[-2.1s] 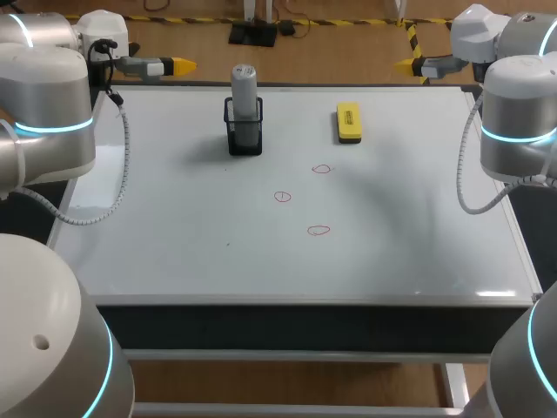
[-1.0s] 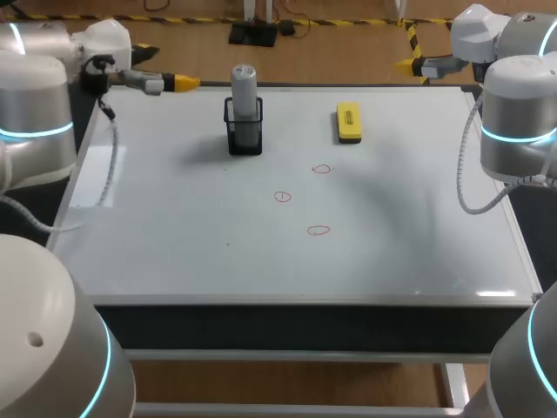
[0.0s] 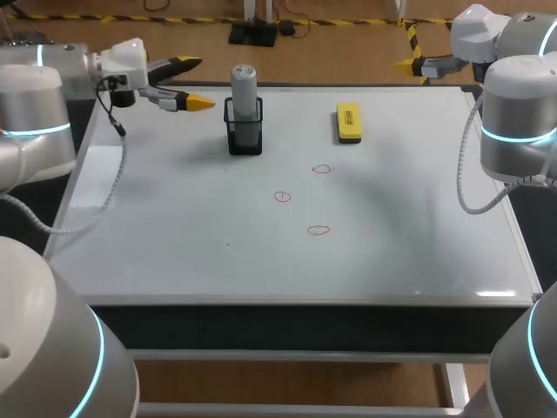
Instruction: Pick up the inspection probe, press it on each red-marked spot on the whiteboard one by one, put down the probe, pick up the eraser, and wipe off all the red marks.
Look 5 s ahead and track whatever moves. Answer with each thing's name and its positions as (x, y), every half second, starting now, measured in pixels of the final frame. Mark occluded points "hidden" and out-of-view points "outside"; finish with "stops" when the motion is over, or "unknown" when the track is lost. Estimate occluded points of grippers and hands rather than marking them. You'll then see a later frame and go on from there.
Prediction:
grey cylindrical inspection probe: (245, 106) (245, 106) (245, 106) (245, 106) (245, 105) (245, 104) (243, 94) (240, 81) (232, 63) (212, 51) (181, 68)
robot's left gripper: (206, 79) (226, 82) (242, 82) (256, 84) (255, 87) (254, 87) (250, 82) (249, 62) (242, 43) (215, 27) (173, 44)

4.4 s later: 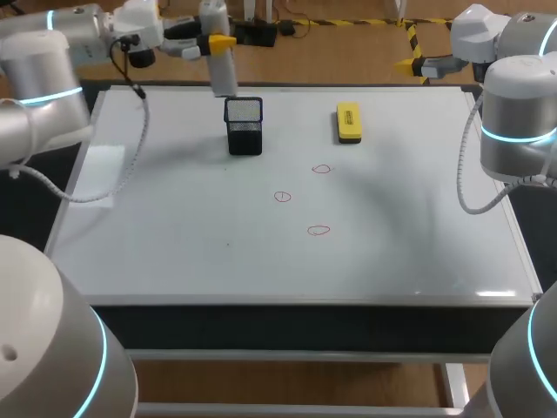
grey cylindrical inspection probe: (218, 48) (187, 64) (156, 81) (131, 94) stops
robot's left gripper: (225, 27) (181, 39) (145, 64) (136, 73) stops
robot's right gripper: (422, 47) (422, 47) (422, 47) (422, 47) (416, 48) (366, 61) (371, 62) (370, 62) (360, 85) (355, 96) (351, 105)

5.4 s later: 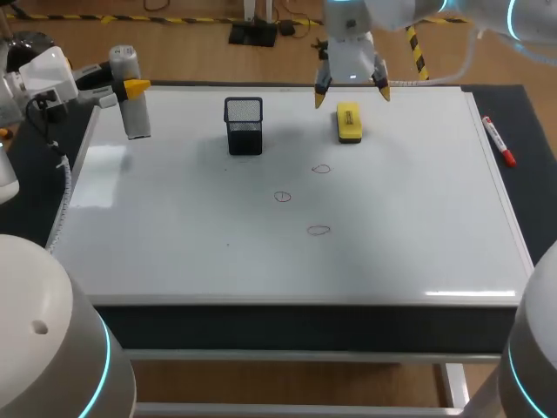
grey cylindrical inspection probe: (131, 92) (131, 92) (131, 92) (131, 92) (131, 92) (131, 92) (131, 92) (131, 92) (131, 92) (133, 92) (183, 103)
yellow whiteboard eraser: (349, 123) (349, 123) (349, 123) (349, 123) (349, 123) (349, 115) (370, 100) (405, 103) (426, 111) (431, 114) (431, 114)
robot's left gripper: (136, 72) (136, 72) (136, 72) (136, 72) (136, 72) (136, 72) (136, 72) (136, 72) (136, 72) (136, 72) (189, 80)
robot's right gripper: (353, 104) (350, 108) (348, 116) (349, 120) (347, 121) (348, 117) (368, 100) (408, 101) (431, 112) stops

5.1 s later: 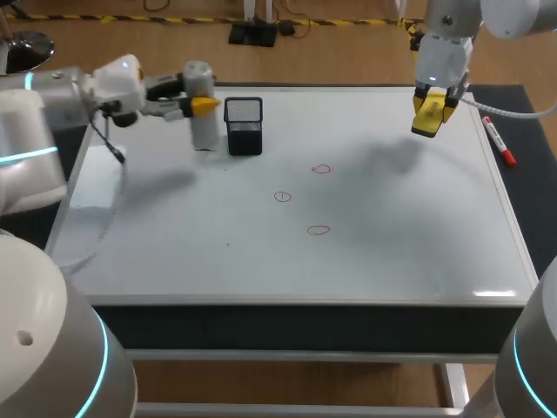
grey cylindrical inspection probe: (201, 106) (251, 127) (273, 140) (277, 148) (279, 153) (280, 159) (280, 159) (276, 155) (253, 147) (213, 139) (176, 133)
robot's left gripper: (209, 87) (264, 110) (282, 123) (289, 132) (291, 137) (290, 140) (290, 141) (290, 134) (265, 129) (216, 120) (181, 113)

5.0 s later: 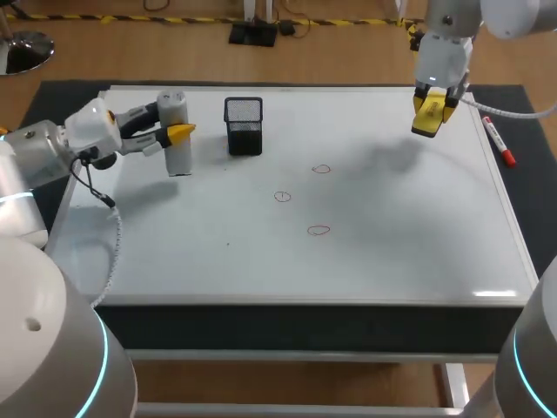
yellow whiteboard eraser: (431, 114) (431, 114) (410, 122) (367, 152) (325, 181) (304, 194) (298, 195) (292, 196) (299, 193) (323, 170) (370, 146)
robot's left gripper: (181, 113) (170, 110) stops
robot's right gripper: (433, 113) (433, 113) (411, 123) (361, 166) (323, 190) (283, 193) (273, 194) (281, 197) (302, 190) (318, 167) (373, 145)

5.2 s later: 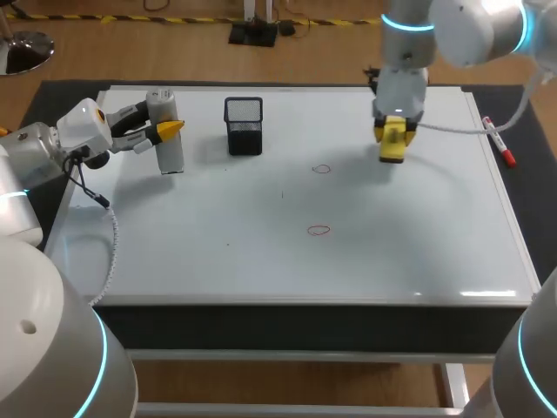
grey cylindrical inspection probe: (166, 132) (166, 132) (167, 132) (192, 133) (253, 133) (294, 129) (316, 126) (322, 128) stops
yellow whiteboard eraser: (393, 139) (425, 135) (436, 136) stops
robot's left gripper: (170, 110) (170, 110) (170, 110) (197, 118) (261, 116) (304, 110) (326, 105) (330, 109) stops
robot's right gripper: (395, 139) (431, 134) (438, 136) stops

